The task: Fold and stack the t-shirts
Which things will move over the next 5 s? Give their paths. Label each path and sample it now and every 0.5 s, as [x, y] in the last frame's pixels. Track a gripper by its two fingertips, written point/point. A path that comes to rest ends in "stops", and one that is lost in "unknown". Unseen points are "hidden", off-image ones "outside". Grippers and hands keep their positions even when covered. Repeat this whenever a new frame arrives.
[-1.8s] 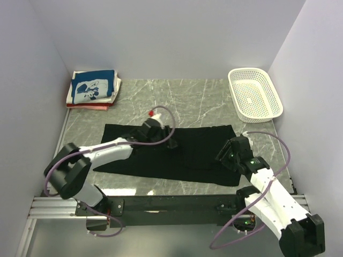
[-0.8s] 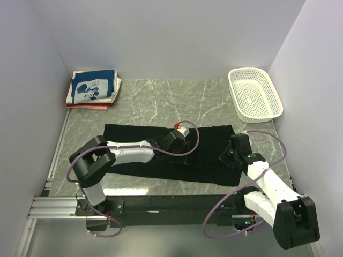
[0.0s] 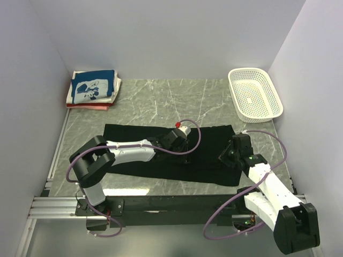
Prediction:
robot's left gripper: [187, 161]/[190, 161] [188, 163]/[189, 163] [187, 161]/[187, 161] [187, 158]/[187, 158] [180, 163]/[187, 164] [184, 166]/[189, 168] [187, 166]/[187, 166] [185, 158]/[185, 158] [177, 160]/[177, 160] [174, 162]/[178, 162] [169, 157]/[170, 158]
robot's right gripper: [217, 158]/[217, 158] [217, 158]/[217, 158] [217, 159]/[217, 159] [217, 158]/[217, 158] [215, 161]/[215, 161] [215, 162]/[215, 162] [215, 162]/[215, 162] [215, 162]/[215, 162] [211, 165]/[211, 165] [211, 166]/[216, 170] [208, 158]/[214, 162]

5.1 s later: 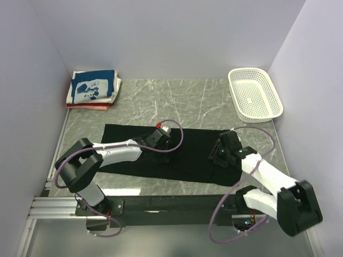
black t-shirt: [169, 155] [164, 151] [158, 146] [158, 146] [157, 145] [153, 142] [148, 137] [140, 135] [140, 135] [143, 137] [151, 140]
robot's left gripper: [167, 160]/[168, 160] [163, 162]/[163, 162] [171, 158]/[175, 157] [173, 122]/[186, 125] [179, 120]/[189, 130] [186, 118]/[196, 126] [153, 100]/[165, 96] [148, 98]/[160, 92] [152, 97]/[165, 92] [151, 81]/[164, 75] [142, 120]/[155, 113]
robot's right gripper: [207, 158]/[214, 162] [196, 141]/[202, 144] [185, 121]/[191, 122] [202, 99]/[210, 104] [215, 119]/[222, 125] [215, 124]/[223, 130] [202, 127]/[211, 132] [155, 163]/[165, 162] [144, 171]/[151, 171] [160, 167]/[160, 167] [186, 172]/[186, 172]

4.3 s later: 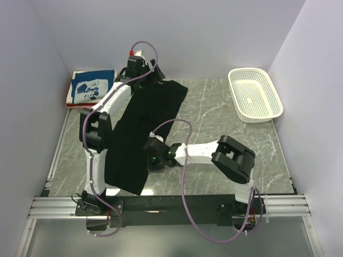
black t-shirt: [140, 135] [149, 139] [157, 143] [165, 146] [165, 146] [165, 146] [165, 146] [165, 146] [165, 146] [163, 145] [160, 144]
robot's left gripper: [152, 83]/[165, 77] [146, 104]/[159, 98] [133, 137]/[146, 132] [155, 140]/[162, 138] [170, 138]/[175, 138] [172, 120]/[183, 120] [174, 109]/[184, 111] [174, 105]/[176, 105] [172, 105]/[172, 105] [141, 93]/[141, 93] [107, 111]/[107, 111]
robot's right gripper: [148, 169]/[148, 169] [182, 168]/[182, 168] [190, 178]/[196, 178] [185, 170]/[191, 170] [188, 180]/[193, 181] [189, 179]/[194, 180] [191, 178]/[196, 178] [192, 177]/[197, 178] stops

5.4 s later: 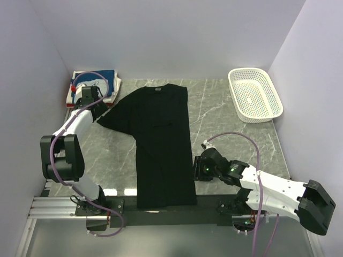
robot's left gripper: [98, 114]/[104, 109] [123, 91]/[130, 87] [141, 103]/[148, 101] [142, 102]/[148, 100] [144, 101]/[148, 100] [147, 101]/[147, 101] [144, 99]/[147, 98] [142, 101]/[147, 99] [144, 104]/[148, 102] [148, 103]/[148, 103] [149, 100]/[149, 100]
robot's right gripper: [189, 177]/[194, 177] [183, 163]/[188, 164] [174, 122]/[179, 123] [172, 123]/[177, 123] stops

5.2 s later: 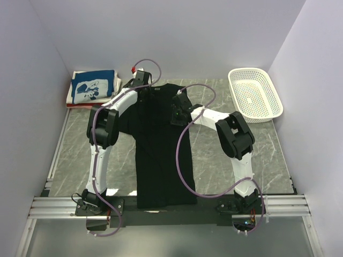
robot's left gripper: [149, 98]/[149, 98] [149, 93]/[149, 93] [148, 88]/[148, 88] [143, 91]/[143, 91] [139, 95]/[139, 95] [136, 95]/[136, 95] [136, 97]/[136, 97] [131, 105]/[139, 102] [138, 98]/[146, 95] [151, 106]/[159, 105] [150, 110]/[158, 109]
robot's right gripper: [171, 124]/[173, 124] [173, 123]/[173, 123] [172, 121]/[172, 121] [169, 122]/[169, 122] [167, 122]/[167, 122] [166, 123]/[166, 123] [165, 127]/[165, 127] [163, 123]/[170, 123] [165, 162]/[170, 160] [164, 191]/[169, 189] [167, 198]/[171, 196]

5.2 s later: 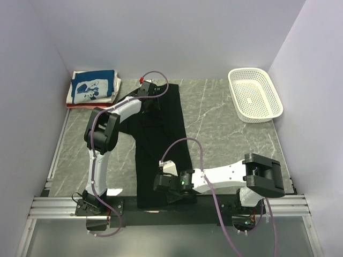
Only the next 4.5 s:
robot's left gripper: [150, 110]/[158, 109] [150, 112]/[157, 110] [149, 112]/[156, 111] [148, 111]/[156, 109] [131, 98]/[138, 95] [92, 121]/[96, 115] [97, 121]/[101, 115] [98, 119]/[102, 113] [100, 118]/[103, 114] [101, 116]/[102, 115]
robot's right gripper: [169, 197]/[171, 197] [170, 197]/[170, 197] [174, 201]/[174, 201] [171, 202]/[172, 202] [166, 179]/[172, 177] [133, 121]/[137, 121] [121, 119]/[125, 119] [123, 117]/[127, 118] [124, 119]/[128, 120] [124, 122]/[128, 124]

